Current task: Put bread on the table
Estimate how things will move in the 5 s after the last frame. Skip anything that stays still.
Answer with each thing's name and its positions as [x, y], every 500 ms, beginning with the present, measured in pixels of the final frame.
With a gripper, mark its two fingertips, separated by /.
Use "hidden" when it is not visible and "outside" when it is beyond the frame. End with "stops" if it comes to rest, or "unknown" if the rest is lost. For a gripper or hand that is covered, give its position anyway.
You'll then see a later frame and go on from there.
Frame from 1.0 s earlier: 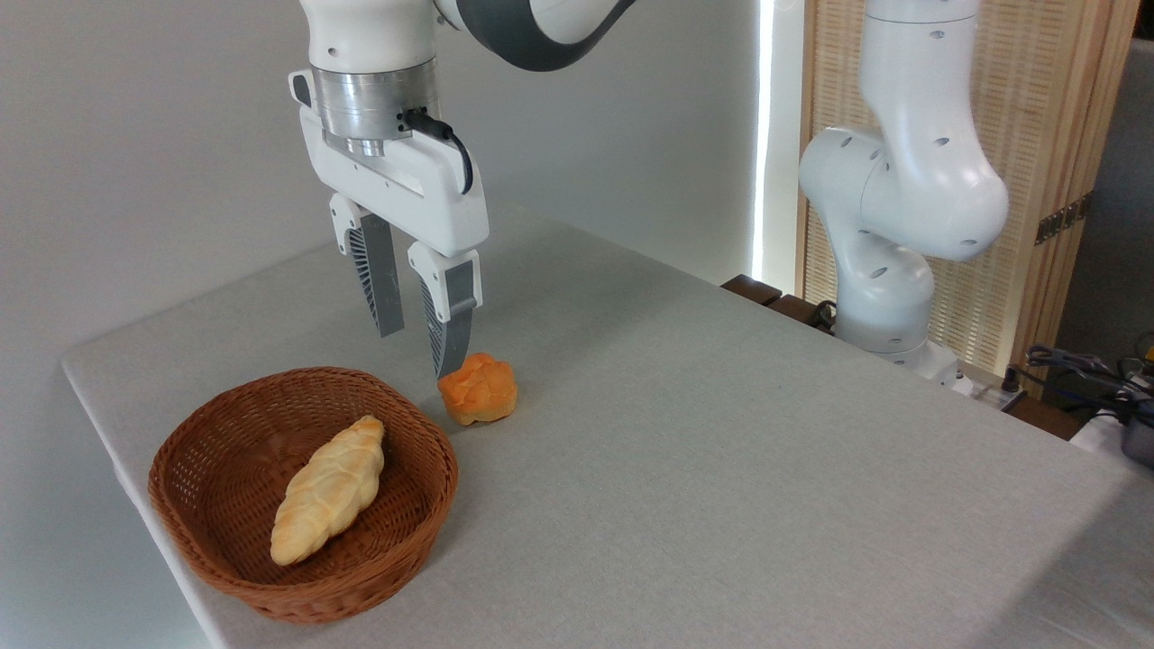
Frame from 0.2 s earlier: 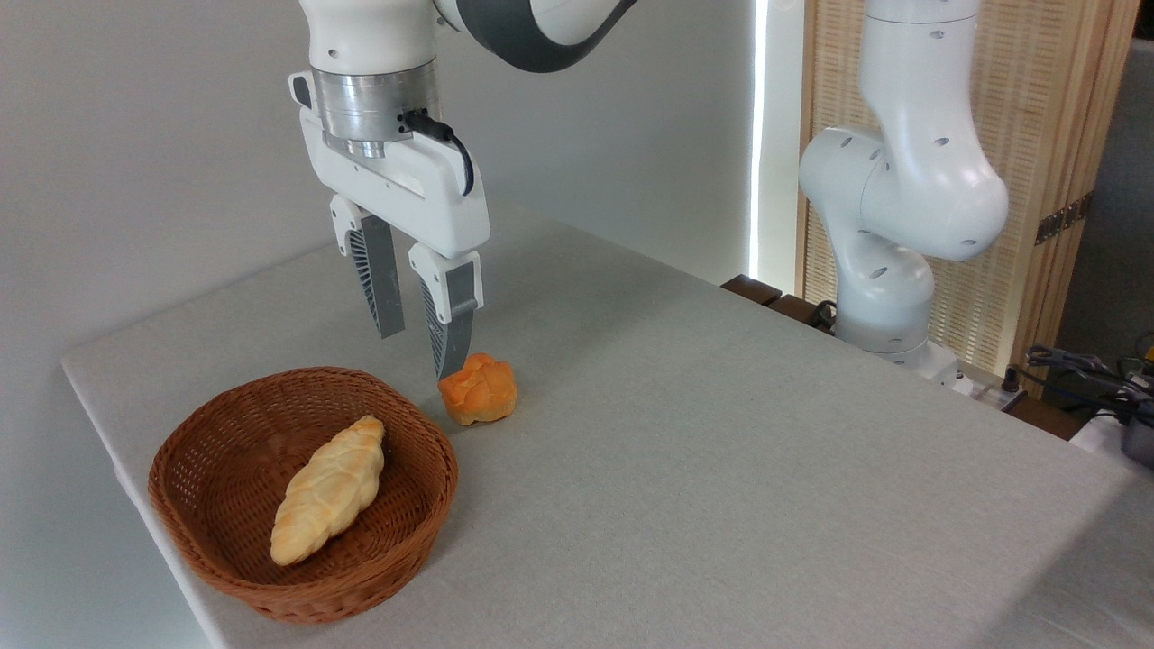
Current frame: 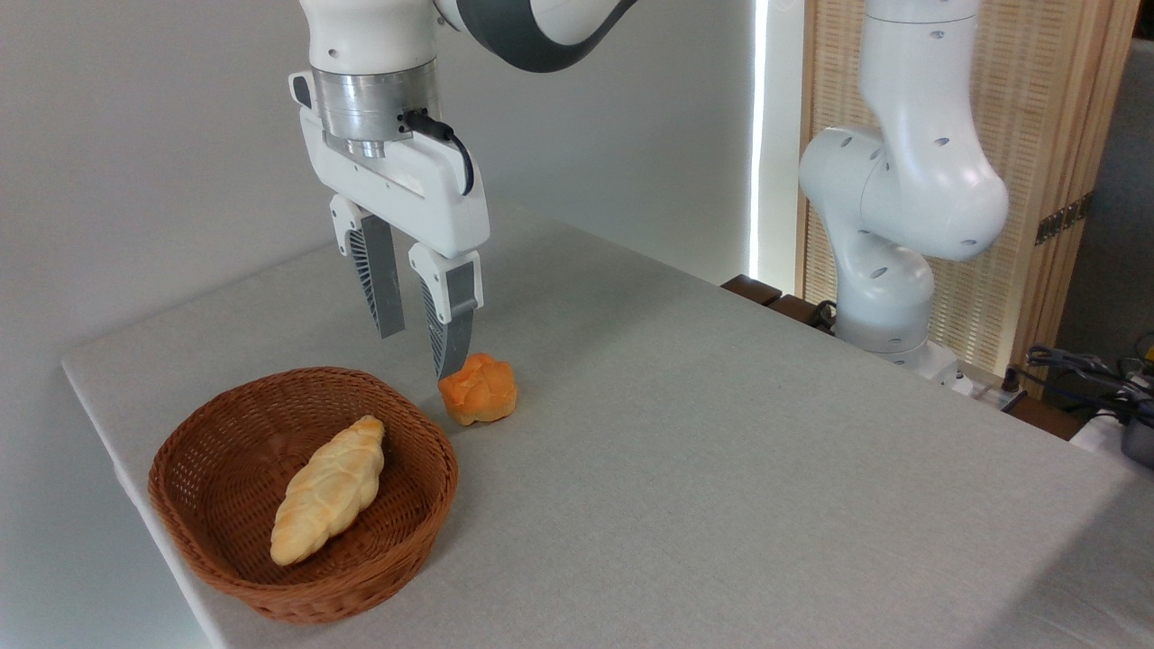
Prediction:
long pale croissant bread: [328, 490] [328, 490] [328, 490] [328, 490] [328, 490] [328, 490] [325, 487] [321, 487] [310, 480] [368, 434] [427, 388]
robot gripper: [391, 335]/[449, 377] [391, 335]/[449, 377] [390, 338]/[448, 379] [388, 343]/[446, 383] [336, 385]/[408, 420] [304, 438]/[380, 471] [292, 467]/[362, 499] [298, 465]/[355, 496] [294, 458]/[337, 481] [353, 413]/[394, 437] [412, 369]/[451, 394]

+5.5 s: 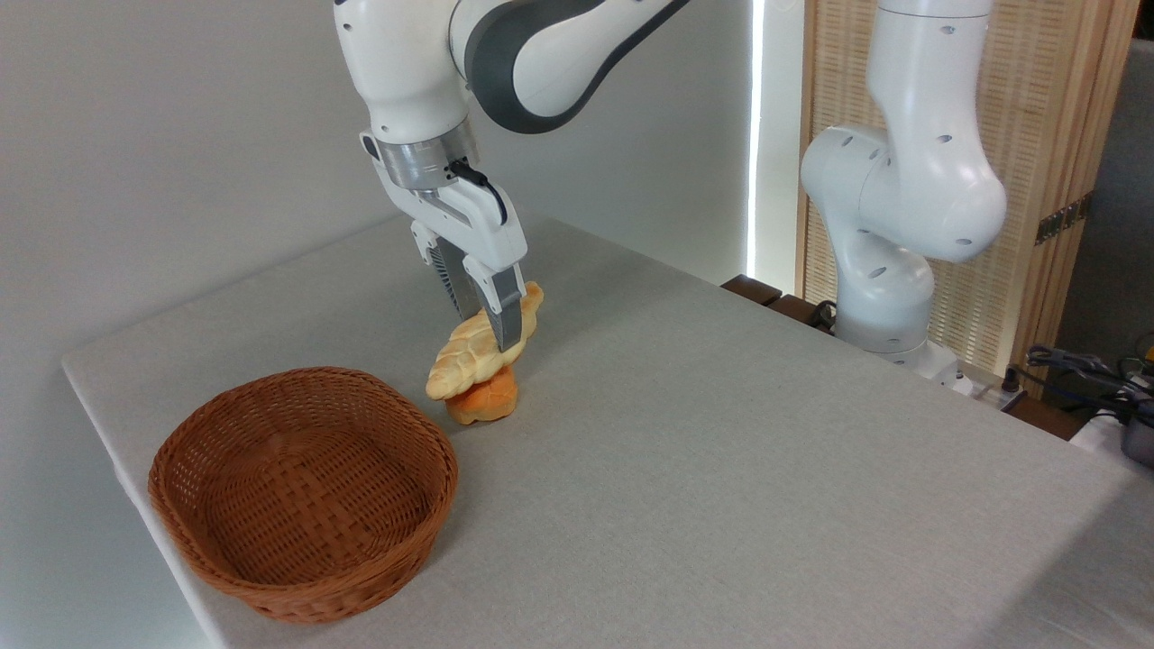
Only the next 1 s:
robot gripper: [471, 324]/[508, 350] [447, 308]/[492, 343] [440, 305]/[489, 341]

